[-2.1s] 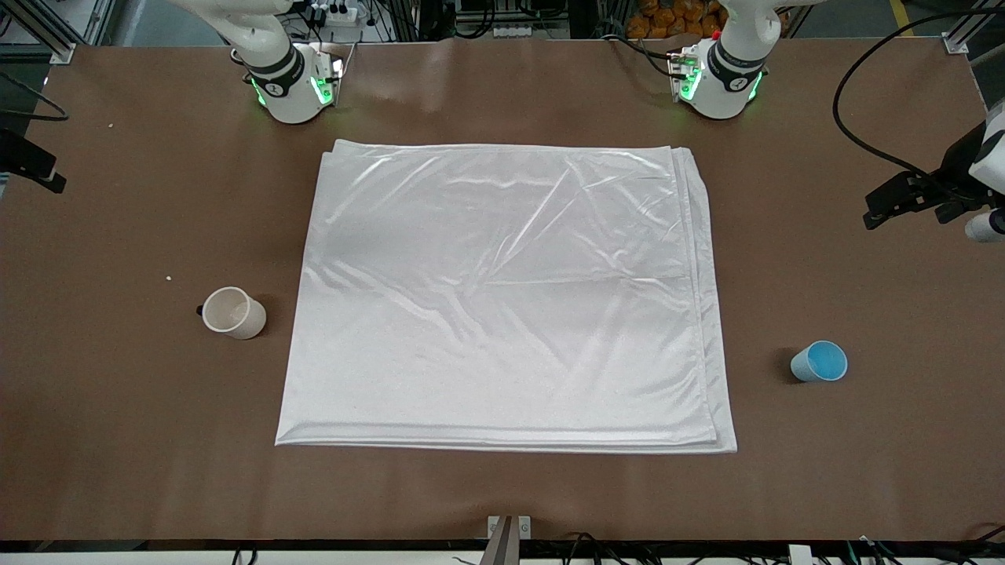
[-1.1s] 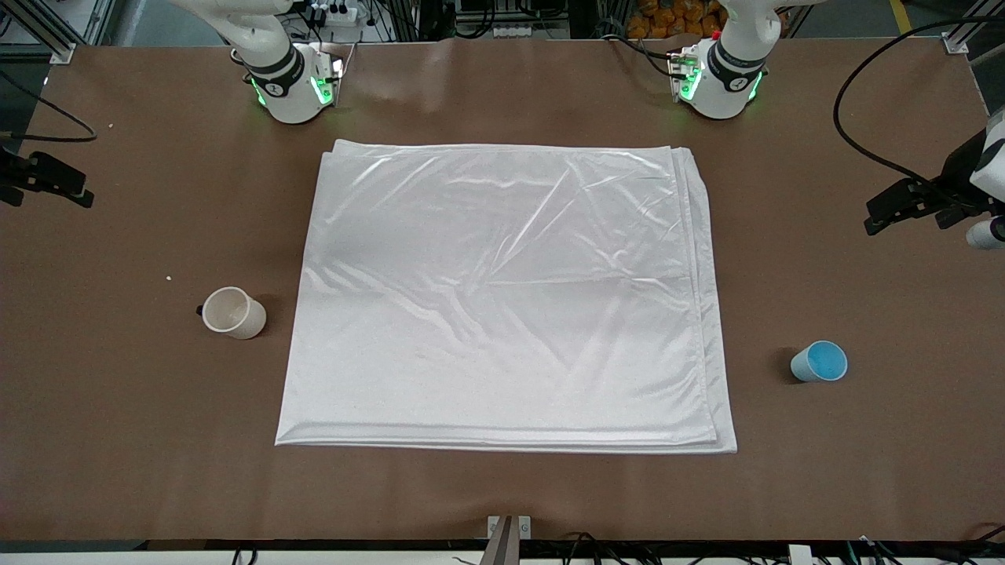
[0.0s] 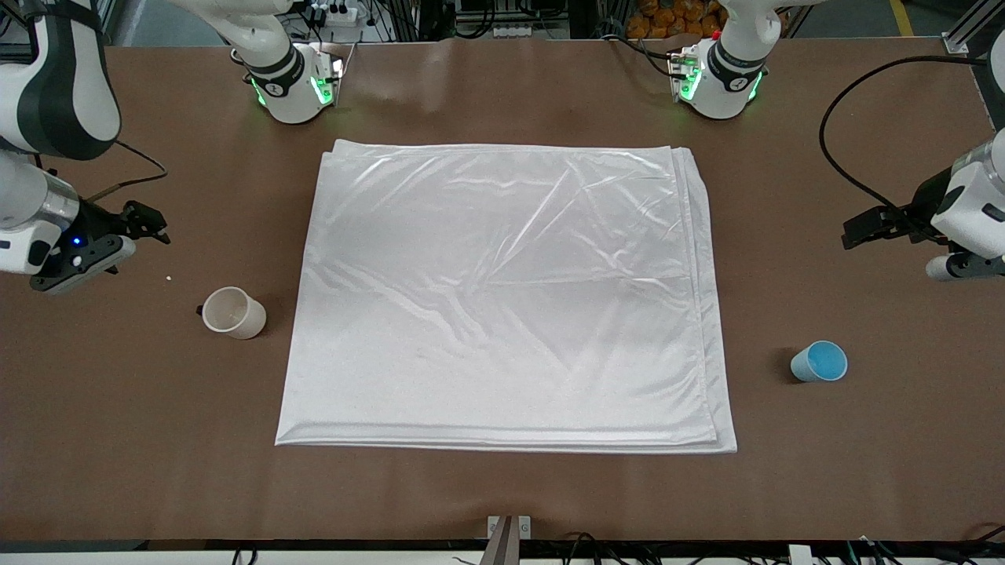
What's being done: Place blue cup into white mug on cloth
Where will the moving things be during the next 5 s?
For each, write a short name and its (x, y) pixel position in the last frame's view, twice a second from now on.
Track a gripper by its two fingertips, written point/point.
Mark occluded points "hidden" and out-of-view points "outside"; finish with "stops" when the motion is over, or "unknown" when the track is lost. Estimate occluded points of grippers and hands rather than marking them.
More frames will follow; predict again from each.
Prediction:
white mug: (232, 312) (232, 312) (232, 312) (232, 312) (232, 312) (232, 312) (232, 312) (227, 315) (214, 323) (248, 326) (317, 321)
blue cup: (820, 361) (820, 361) (820, 361) (820, 361) (820, 361) (820, 361) (821, 360) (825, 362) (831, 367) (840, 369) (848, 354)
left gripper: (168, 243)/(165, 228) (176, 264)/(170, 248) (179, 284)/(187, 278) (185, 311)/(199, 287) (193, 320)/(204, 293) (198, 321)/(208, 299) (202, 318)/(208, 305) (196, 315)/(199, 309) (181, 319)/(184, 312) (215, 322)/(218, 315) (288, 318)/(292, 312)
right gripper: (846, 250)/(842, 237) (835, 273)/(832, 261) (828, 315)/(824, 301) (823, 333)/(820, 320) (828, 352)/(824, 337) (824, 361)/(821, 349) (829, 363)/(827, 352) (836, 362)/(834, 353) (840, 366)/(839, 358) (851, 366)/(850, 356) (867, 351)/(865, 343)

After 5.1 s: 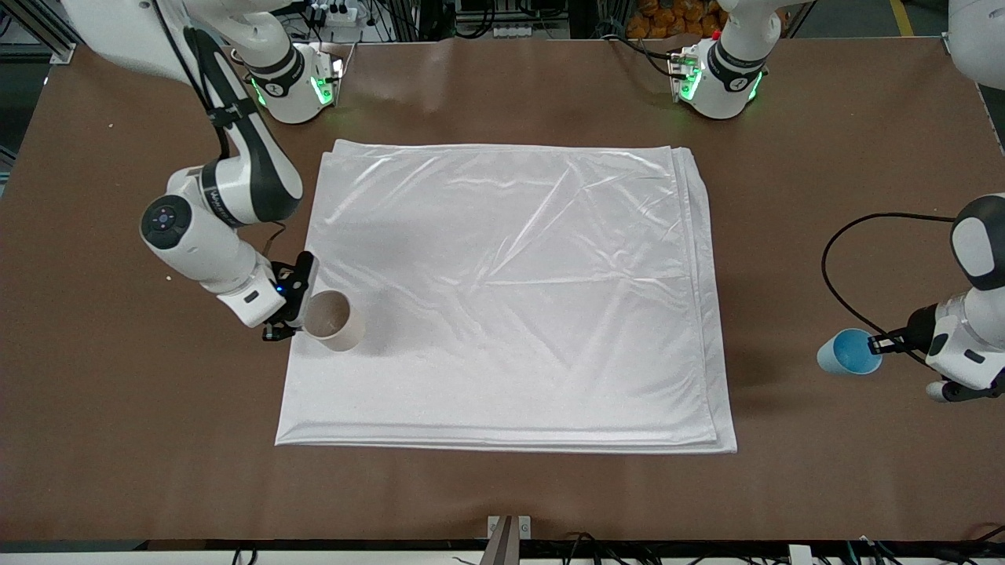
white mug: (331, 320) (384, 302) (447, 286) (474, 282) (483, 279) stops
blue cup: (850, 352) (831, 326) (788, 315) (731, 305) (675, 290) (632, 277) (604, 268) (573, 262) (531, 262) (499, 260) (484, 263)
left gripper: (303, 317)/(306, 311) (361, 303)/(363, 296) (426, 290)/(427, 283) (454, 287)/(454, 281) (461, 286)/(461, 279) (458, 291)/(461, 274) (440, 307)/(453, 274) (401, 301)/(415, 274) (322, 277)/(342, 269) (233, 282)/(260, 277) (160, 277)/(220, 244)
right gripper: (870, 348)/(868, 341) (853, 320)/(851, 311) (807, 309)/(805, 301) (745, 299)/(743, 291) (679, 286)/(678, 278) (630, 275)/(627, 267) (601, 266)/(598, 258) (568, 259)/(565, 251) (527, 256)/(524, 248) (493, 251)/(490, 243) (478, 253)/(475, 245)

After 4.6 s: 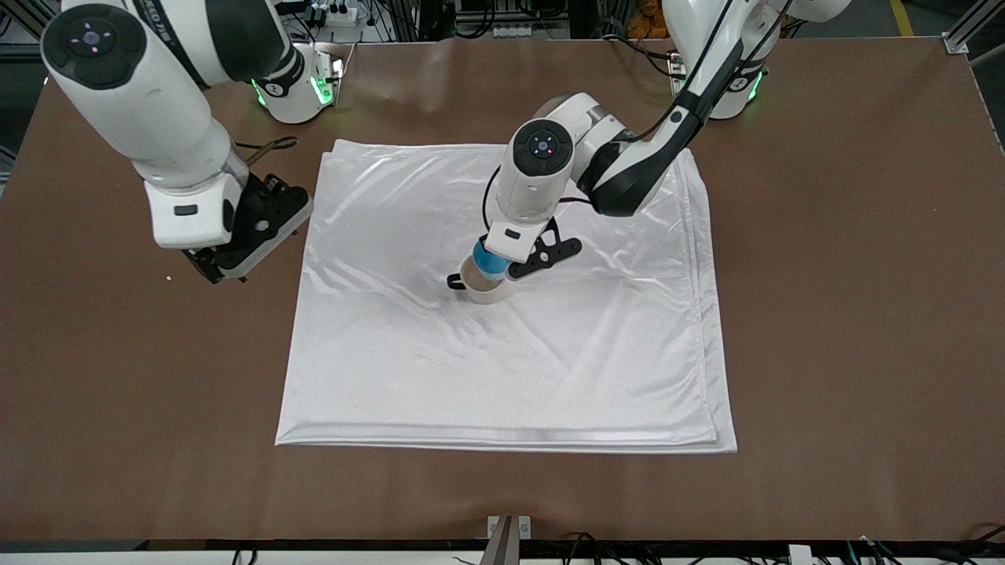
white mug: (482, 276) (482, 276) (482, 276) (484, 276) hidden hidden (502, 272) stops
left gripper: (215, 284)/(243, 279) (146, 275)/(214, 235) (162, 242)/(166, 220) (151, 243)/(152, 221) (144, 247)/(147, 232) (133, 248)/(137, 234) (130, 238)/(135, 224) (129, 232)/(133, 219) (125, 230)/(130, 217) (120, 234)/(125, 220) (114, 237)/(119, 223)
right gripper: (487, 250)/(484, 242) (476, 254)/(473, 246) (476, 262)/(473, 254) (477, 265)/(474, 257) (476, 277)/(470, 260) (476, 279)/(468, 261) (511, 308)/(503, 292) (583, 344)/(575, 330) (656, 372)/(648, 359) (725, 380)/(717, 367) (795, 342)/(788, 329)

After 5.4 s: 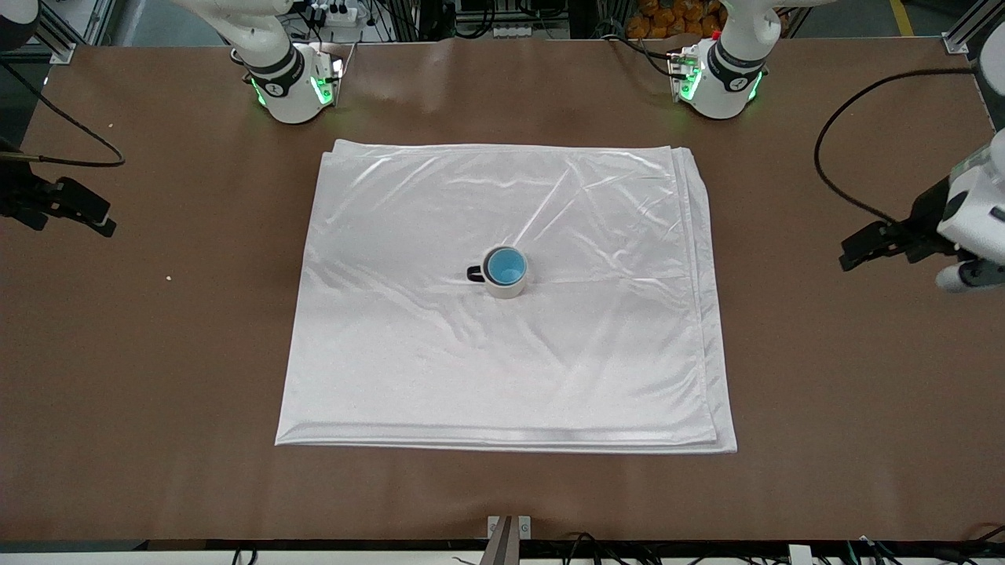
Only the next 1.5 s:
right gripper: (845, 270)/(840, 257) (871, 204)/(865, 191) (867, 191)/(862, 179) (859, 191)/(854, 177)

